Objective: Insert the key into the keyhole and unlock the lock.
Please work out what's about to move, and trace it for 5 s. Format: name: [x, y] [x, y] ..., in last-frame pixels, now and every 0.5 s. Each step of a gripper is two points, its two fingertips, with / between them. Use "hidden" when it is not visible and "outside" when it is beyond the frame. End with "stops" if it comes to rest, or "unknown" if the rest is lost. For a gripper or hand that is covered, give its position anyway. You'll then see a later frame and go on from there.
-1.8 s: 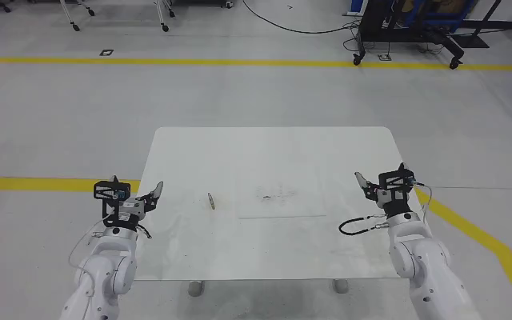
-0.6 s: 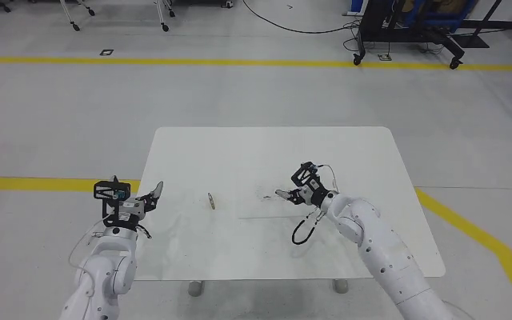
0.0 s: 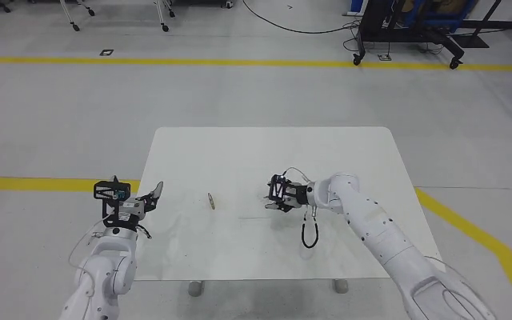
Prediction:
small silver key: [267, 197] hidden hidden [267, 189] [266, 186] [267, 185] [269, 183] [275, 177] [278, 171] [272, 167] [266, 163]
robot's left gripper: [116, 177]/[167, 184] [116, 178]/[167, 184] [116, 178]/[167, 184] [116, 177]/[167, 184] [157, 157]/[205, 176] [218, 139]/[249, 173] [227, 146]/[250, 179] [223, 147]/[246, 178] [185, 125]/[225, 148] [201, 130]/[231, 140] [228, 141]/[242, 150]
robot's right gripper: [266, 210]/[270, 184] [263, 209]/[265, 187] [262, 194]/[262, 193] [265, 190]/[265, 189] [263, 187]/[264, 186] [265, 184]/[265, 183] [266, 182]/[266, 182] [273, 172]/[273, 172] [277, 169]/[277, 169] [268, 159]/[268, 159] [270, 155]/[270, 155]

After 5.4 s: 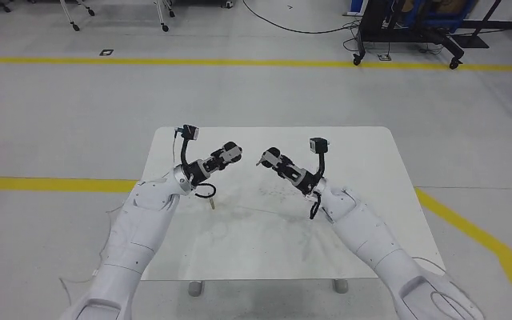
small silver key: [260, 162] [259, 162] [259, 162] [259, 162] [260, 162] [258, 163] [262, 173] [265, 183] [266, 187] [267, 186] [274, 179]
robot's left gripper: [238, 148]/[237, 150] [252, 157]/[256, 163] [258, 162]/[258, 162] [259, 162]/[259, 163] [260, 165]/[261, 166] [256, 158]/[256, 158] [254, 156]/[254, 156] [264, 181]/[264, 182] [266, 189]/[266, 189] [266, 188]/[266, 188] [255, 174]/[263, 182]
robot's right gripper: [263, 153]/[263, 152] [258, 154]/[258, 154] [258, 154]/[258, 153] [261, 152]/[261, 152] [260, 153]/[260, 153] [260, 154]/[259, 153] [269, 158]/[262, 155] [270, 180]/[276, 167] [266, 187]/[269, 180] [267, 185]/[267, 183] [275, 178]/[275, 177]

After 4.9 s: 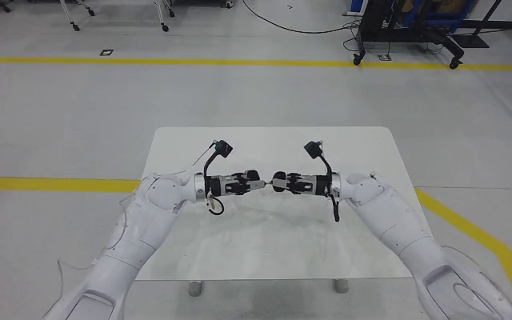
small silver key: [270, 183] [291, 163] [291, 163] [291, 163] [291, 163] [291, 163] [291, 163] [291, 163] [291, 163] [291, 163] [289, 159]
brass padlock: [211, 202] [211, 202] [211, 202] [211, 202] [211, 202] [213, 202] hidden hidden [218, 206] [228, 176] [237, 155]
robot's left gripper: [260, 179]/[266, 185] [234, 161]/[247, 173] [183, 186]/[223, 204] [193, 195]/[229, 206] [203, 196]/[222, 199] [213, 202]/[214, 202] [213, 202]/[214, 203] [211, 202]/[221, 204] [215, 206]/[216, 206] [225, 178]/[225, 178] [234, 149]/[235, 149]
robot's right gripper: [270, 182]/[270, 182] [294, 162]/[294, 162] stops

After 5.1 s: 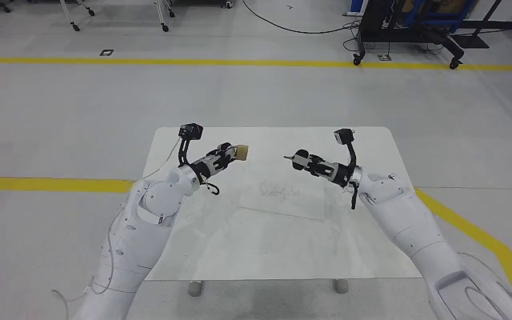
small silver key: [289, 158] [262, 130] [251, 133] [248, 136] [252, 136] [251, 143] [251, 157] [252, 176] [255, 183] hidden hidden
brass padlock: [238, 152] [243, 158] [246, 158] [235, 157] [234, 168] [239, 181] [241, 184] [242, 181] [243, 185] stops
robot's left gripper: [236, 149]/[236, 149] [241, 154]/[241, 154] [247, 154]/[248, 154] [239, 146]/[239, 145] [237, 160]/[237, 160] [242, 171]/[242, 171] [248, 183]/[249, 182] [247, 177]/[247, 177] [250, 184]/[250, 184] [251, 186]/[251, 186] [253, 188]/[253, 188]
robot's right gripper: [292, 157]/[292, 157] [266, 130]/[266, 130] [252, 134]/[252, 134] [250, 134]/[250, 134] [259, 137]/[259, 137] [258, 140]/[258, 140] [254, 164]/[254, 164] [251, 176]/[251, 176] [259, 188]/[259, 188] [255, 192]/[255, 192] [253, 189]/[253, 188]

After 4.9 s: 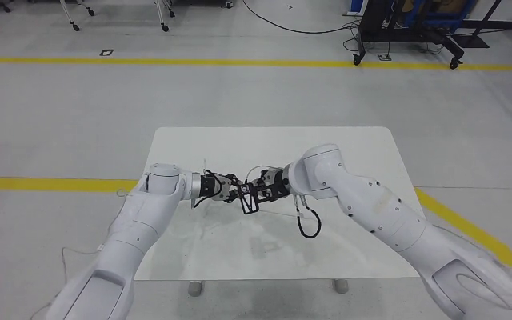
robot's left gripper: [253, 188]/[253, 188] [248, 178]/[248, 178] [248, 176]/[248, 176] [251, 179]/[251, 179] stops

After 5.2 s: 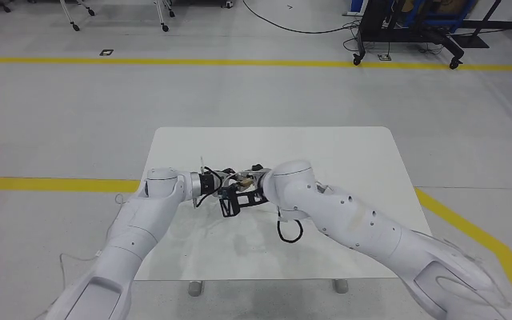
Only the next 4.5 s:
small silver key: hidden [250, 178] [251, 175] [255, 182] [253, 181] [254, 183] [247, 173] [245, 170] [242, 167] [239, 165]
brass padlock: [243, 182] [241, 176] [241, 170] [245, 173] [243, 173] [246, 177] [239, 167] [237, 165] [234, 162] [231, 160]
robot's left gripper: [251, 179]/[251, 179] [248, 174]/[247, 174] [243, 164]/[243, 163] [250, 170]/[250, 170] [247, 167]/[247, 167] [252, 172]/[252, 172] [243, 163]/[243, 163] [237, 155]/[237, 155] stops
robot's right gripper: [253, 194]/[248, 171] [262, 205]/[257, 154] [248, 208]/[247, 198] [259, 184]/[259, 184] [257, 181]/[257, 180] [256, 184]/[256, 183] [257, 188]/[255, 169] [253, 195]/[254, 145] [242, 168]/[245, 150] [240, 169]/[242, 157]

